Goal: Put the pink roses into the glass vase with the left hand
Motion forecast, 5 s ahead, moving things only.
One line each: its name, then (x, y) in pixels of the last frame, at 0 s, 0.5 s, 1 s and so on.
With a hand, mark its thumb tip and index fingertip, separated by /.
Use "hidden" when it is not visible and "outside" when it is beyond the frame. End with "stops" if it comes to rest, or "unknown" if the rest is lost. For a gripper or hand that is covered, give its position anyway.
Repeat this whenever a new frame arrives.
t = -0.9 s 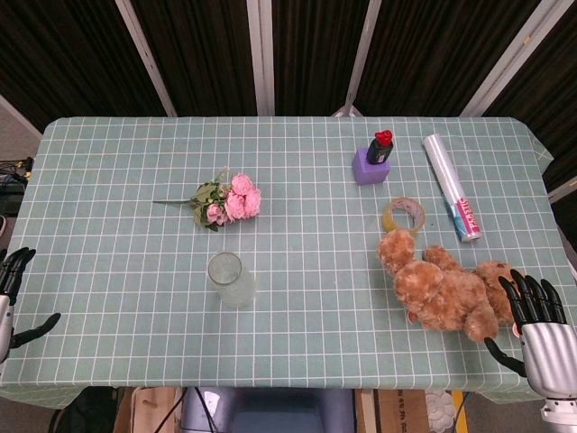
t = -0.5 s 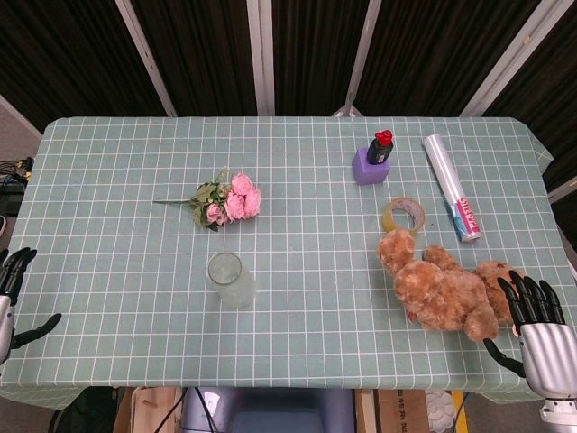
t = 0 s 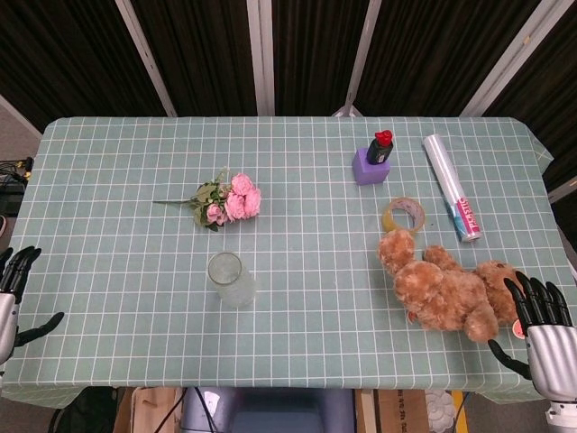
pink rose bouquet: (225, 200) (225, 200) (225, 200) (225, 200) (225, 200) (225, 200) (225, 201) (224, 207) (208, 193) (174, 166) (150, 178)
left robot hand: (63, 314)/(41, 250) (88, 266)/(80, 199) (125, 233)/(129, 168) (158, 226)/(165, 167) (194, 226)/(204, 171) (216, 229)/(226, 178) (222, 225)/(231, 178) (225, 219)/(232, 188) (208, 210)/(210, 176) (174, 193)/(167, 160) (160, 213)/(147, 181)
right robot hand: (490, 341)/(505, 279) (494, 339)/(511, 277) (499, 335)/(516, 273) (507, 332)/(527, 271) (508, 332)/(529, 271) (508, 332)/(529, 272) (506, 333)/(527, 272) (508, 333)/(529, 272) (508, 334)/(529, 273) (504, 333)/(522, 273) (503, 334)/(523, 272)

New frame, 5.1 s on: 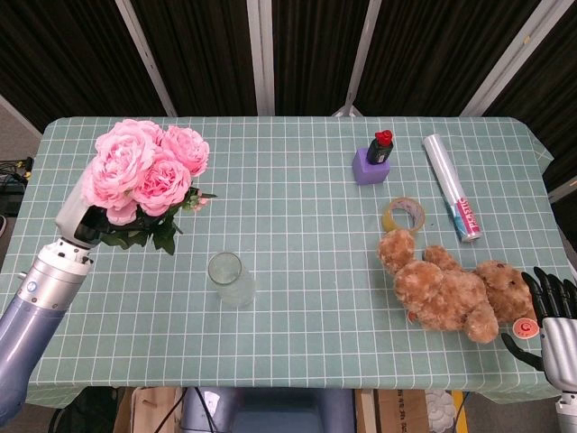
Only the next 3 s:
pink rose bouquet: (146, 182) (200, 212) (224, 228) (234, 243) (242, 256) stops
left robot hand: (159, 219)/(144, 187) (206, 249)/(196, 215) (226, 259)/(219, 228) (230, 272)/(227, 231) (225, 285)/(228, 217) (182, 278)/(192, 204) (102, 259)/(102, 191)
right robot hand: (503, 334)/(523, 272) (504, 335)/(524, 273) (508, 335)/(529, 273) (510, 335)/(533, 273) (512, 335)/(536, 273) (513, 336)/(538, 274) (509, 336)/(532, 274)

